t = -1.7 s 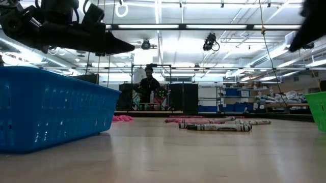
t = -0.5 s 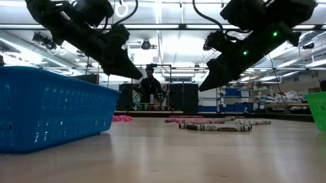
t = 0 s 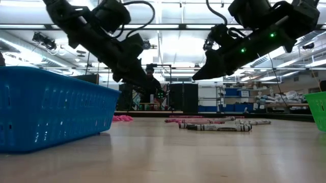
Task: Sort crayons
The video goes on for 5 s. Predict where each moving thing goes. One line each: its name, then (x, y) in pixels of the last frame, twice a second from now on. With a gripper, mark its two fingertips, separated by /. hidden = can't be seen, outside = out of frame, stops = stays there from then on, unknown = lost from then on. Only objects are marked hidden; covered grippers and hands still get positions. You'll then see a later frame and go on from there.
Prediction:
pink crayon: (178, 120) (178, 120) (176, 120) (169, 120) (161, 120) (157, 98) (164, 78) (218, 67) (272, 55) (316, 45) hidden
robot's left gripper: (150, 89)/(153, 88) (159, 98)/(163, 98) (166, 109)/(173, 108) (167, 120)/(173, 122) (165, 127)/(165, 127) (160, 112)/(160, 112) (169, 67)/(170, 66) (216, 41)/(216, 40) (304, 5)/(305, 3) outside outside
robot's right gripper: (193, 79)/(196, 78) (194, 79)/(197, 79) (194, 79)/(198, 78) (195, 79)/(198, 78) (198, 77)/(201, 76) (201, 83)/(204, 82) (207, 80)/(209, 80) (224, 55)/(226, 56) (232, 50)/(234, 53) (236, 49)/(238, 52) (239, 47)/(241, 50)

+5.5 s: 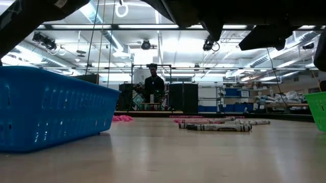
robot's left gripper: outside outside outside outside outside (290, 53)/(293, 52) (244, 69)/(242, 71) (214, 86)/(210, 88) (191, 109)/(189, 112) (184, 122)/(182, 125) (181, 126)/(180, 127)
robot's right gripper: (239, 47)/(240, 49) (238, 46)/(240, 49) (238, 46)/(240, 49) (239, 45)/(240, 48) (242, 41)/(243, 44) (243, 40)/(244, 43) (245, 38)/(245, 42) (245, 37)/(246, 41) (243, 38)/(244, 41) stops

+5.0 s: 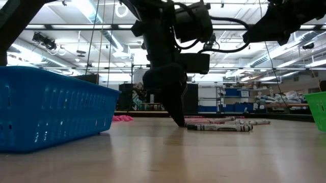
black crayon: (203, 126) (203, 126) (203, 125) (198, 125) (196, 113) (203, 80) (211, 67) (234, 46) (197, 38) (128, 50) (73, 61)
robot's left gripper: (181, 126)/(180, 127) (181, 126)/(180, 128) (192, 121)/(191, 123) (189, 128)/(189, 128) (192, 119)/(192, 119) (198, 81)/(198, 81) (209, 68)/(209, 68) (230, 48)/(230, 48) (188, 40)/(188, 40) (102, 26)/(102, 25) (72, 58)/(71, 58)
robot's right gripper: (242, 38)/(243, 42) (242, 38)/(243, 41) (242, 37)/(242, 40) (241, 35)/(242, 38) (241, 35)/(242, 38) (241, 34)/(241, 38) (242, 35)/(242, 38) (242, 38)/(243, 41) (233, 42)/(234, 45) (219, 45)/(220, 47) (223, 39)/(223, 42)

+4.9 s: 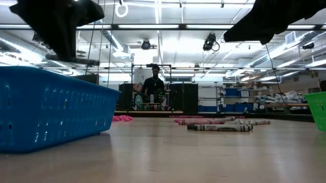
black crayon: (72, 60) (74, 66) (76, 72) (90, 62) (192, 44) (224, 57) (263, 57) (301, 58) (324, 32) hidden hidden
robot's left gripper: (73, 61)/(72, 61) (107, 54)/(106, 53) (78, 69)/(77, 69) (91, 64)/(90, 63) (193, 45)/(193, 45) (222, 58)/(222, 58) (252, 67)/(253, 67) (299, 58)/(300, 57) outside outside outside
robot's right gripper: (224, 38)/(224, 40) (231, 41)/(231, 43) (238, 39)/(237, 41) (238, 40)/(238, 42) (237, 38)/(237, 40) (242, 54)/(243, 54) (241, 41)/(243, 41) (245, 40)/(246, 42) (250, 35)/(251, 36) stops

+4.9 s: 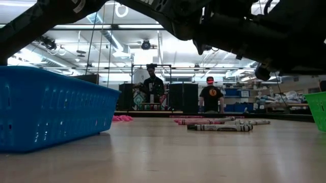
black crayon: (219, 128) (219, 128) (219, 128) (219, 128) (219, 128) (219, 128) (220, 128) (222, 130) (223, 132) (223, 134) (223, 135)
black crayon: (224, 127) (224, 127) (224, 127) (224, 127) (224, 127) (224, 127) (228, 127) (241, 114) (259, 83) (277, 52) (288, 34)
robot's left gripper: outside outside (243, 81)/(245, 81) (235, 101)/(239, 102) (241, 116)/(246, 118) (240, 119)/(244, 121) (239, 121)/(243, 123) (237, 131)/(240, 133) (226, 125)/(226, 125) (259, 70)/(259, 70) (318, 25)/(319, 25)
robot's right gripper: (251, 36)/(252, 37) (251, 35)/(252, 37) (254, 32)/(255, 34) (253, 31)/(254, 33) (252, 32)/(253, 33) (252, 32)/(253, 34) (252, 32)/(253, 34) (252, 32)/(253, 34) (252, 33)/(253, 34) (249, 30)/(249, 32) (250, 22)/(250, 24)

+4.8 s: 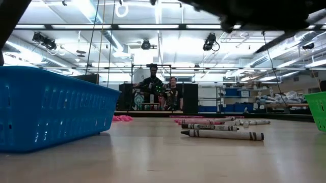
robot's left gripper: (303, 26)/(304, 26) outside outside outside outside outside (275, 49)/(273, 49) (227, 43)/(224, 42) (191, 80)/(188, 81) (212, 87)/(211, 88) (229, 116)/(229, 121)
robot's right gripper: (248, 23)/(249, 26) (250, 22)/(250, 24) (250, 22)/(251, 23) (250, 21)/(251, 22) (251, 19)/(251, 21) (242, 30)/(242, 32) (227, 34)/(227, 36) (218, 28)/(219, 29) (227, 27)/(227, 28) (227, 29)/(227, 30) (229, 33)/(230, 34)

